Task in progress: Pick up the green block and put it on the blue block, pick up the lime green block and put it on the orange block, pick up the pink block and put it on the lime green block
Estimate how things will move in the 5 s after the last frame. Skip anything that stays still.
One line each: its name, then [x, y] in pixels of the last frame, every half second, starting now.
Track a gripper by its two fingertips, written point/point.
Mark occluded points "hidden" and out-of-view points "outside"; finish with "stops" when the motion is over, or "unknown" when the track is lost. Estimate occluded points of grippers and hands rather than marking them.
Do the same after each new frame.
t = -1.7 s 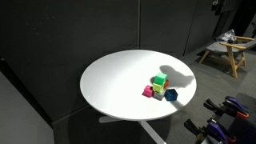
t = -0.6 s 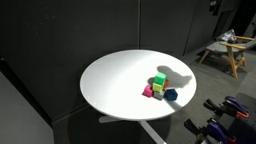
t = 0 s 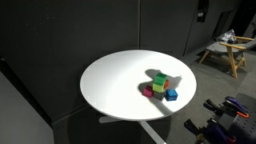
gripper: [203, 22]/[201, 22] [192, 31]/[189, 34] [184, 40]/[181, 46] [178, 48]/[174, 55] [171, 55]/[167, 63] [168, 59]/[163, 67] [168, 60]/[164, 67] [166, 61]/[162, 68] [162, 64]/[158, 72] [163, 66]/[158, 74] [164, 68]/[159, 75]

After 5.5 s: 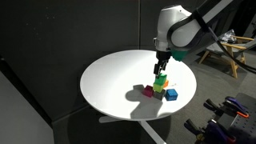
green block: [161, 79] [161, 79] [161, 79] [161, 79] [160, 79] [163, 78] [169, 79] [175, 80] [179, 82] [178, 84] [178, 86]
gripper: [164, 70]/[158, 77] [164, 71]/[158, 78] [165, 72]/[159, 79] [165, 76]/[161, 80] [164, 76]/[161, 80] [166, 75]/[163, 79] [173, 75]/[170, 80] [178, 77]/[177, 82] [181, 78]/[180, 83] [180, 79]/[179, 84] [179, 81]/[179, 87]

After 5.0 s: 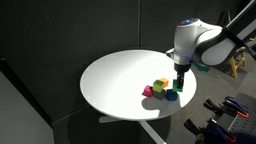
green block: [178, 86] [178, 87] [187, 94] hidden hidden hidden hidden hidden hidden hidden hidden
gripper: [179, 81]/[179, 87] [180, 83]/[180, 89] [180, 82]/[180, 90] [181, 80]/[180, 90] [180, 79]/[180, 89] [179, 76]/[177, 86] [177, 73]/[172, 82] [171, 71]/[165, 79] [166, 75]/[160, 83] [163, 78]/[158, 86] [162, 79]/[158, 87]

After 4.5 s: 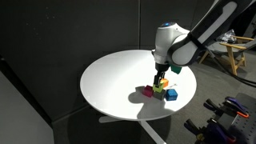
lime green block: [158, 86] [158, 86] [159, 86] [161, 85] [166, 84] [170, 82] [172, 78] [173, 75] [170, 75] [168, 75] [166, 75]
gripper: [163, 78]/[158, 86] [162, 79]/[158, 87] [161, 81]/[159, 86] [164, 80]/[161, 85] [169, 79]/[167, 84] [173, 76]/[172, 82] [177, 72]/[175, 77] [176, 70]/[173, 75] [173, 70]/[170, 74] [171, 70]/[167, 74] [169, 71]/[165, 75]

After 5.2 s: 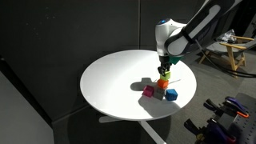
gripper: [168, 71]/[165, 75] [167, 72]/[164, 76] [168, 72]/[163, 77] [167, 70]/[161, 78] [165, 70]/[160, 78] [165, 72]/[161, 80] [165, 73]/[160, 81] [164, 75]/[158, 82] [161, 78]/[156, 85] [158, 79]/[152, 86] [155, 80]/[150, 88]

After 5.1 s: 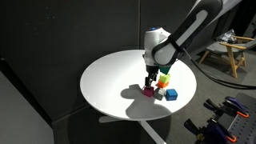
pink block: [148, 91] [148, 91] [148, 91] [149, 91] [149, 91] [149, 91] [150, 88] [154, 83] [159, 77] [165, 70] [168, 68]
gripper: [155, 80]/[150, 88] [154, 81]/[149, 89] [154, 82]/[149, 90] [154, 83]/[149, 91] [153, 85]/[149, 91] [153, 86]/[150, 91] [154, 83]/[151, 87] [157, 78]/[154, 83] [163, 72]/[160, 77] [169, 65]/[166, 69] [172, 64]/[168, 68]

